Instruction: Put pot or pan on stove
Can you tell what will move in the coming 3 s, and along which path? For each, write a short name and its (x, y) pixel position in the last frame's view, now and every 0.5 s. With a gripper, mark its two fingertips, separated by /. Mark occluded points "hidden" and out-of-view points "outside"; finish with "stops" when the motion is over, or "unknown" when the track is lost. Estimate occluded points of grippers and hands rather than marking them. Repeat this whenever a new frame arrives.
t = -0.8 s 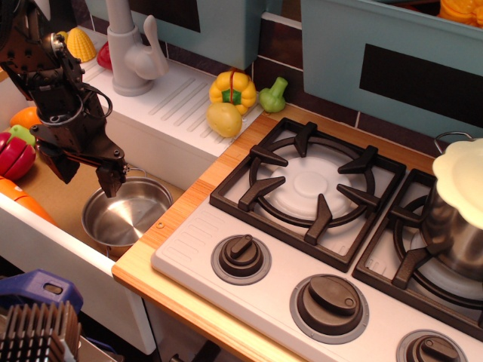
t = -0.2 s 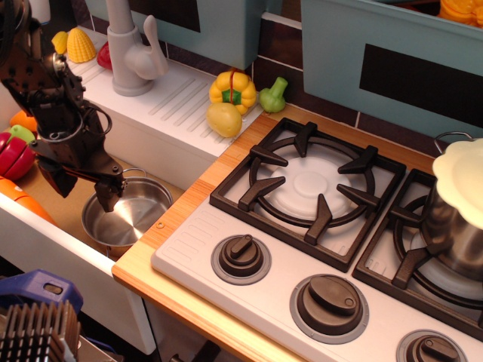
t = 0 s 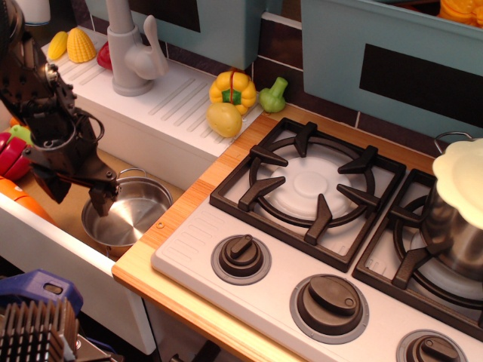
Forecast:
small steel pot: (128, 215) (128, 215) (124, 213) (119, 166) (167, 118) (243, 126) (319, 139)
black robot gripper: (59, 203)/(102, 216) (69, 212)/(100, 223) (77, 219)/(95, 225) (76, 167)/(86, 173) (118, 125)/(128, 127) (188, 135)/(199, 133) (260, 154)/(272, 150)

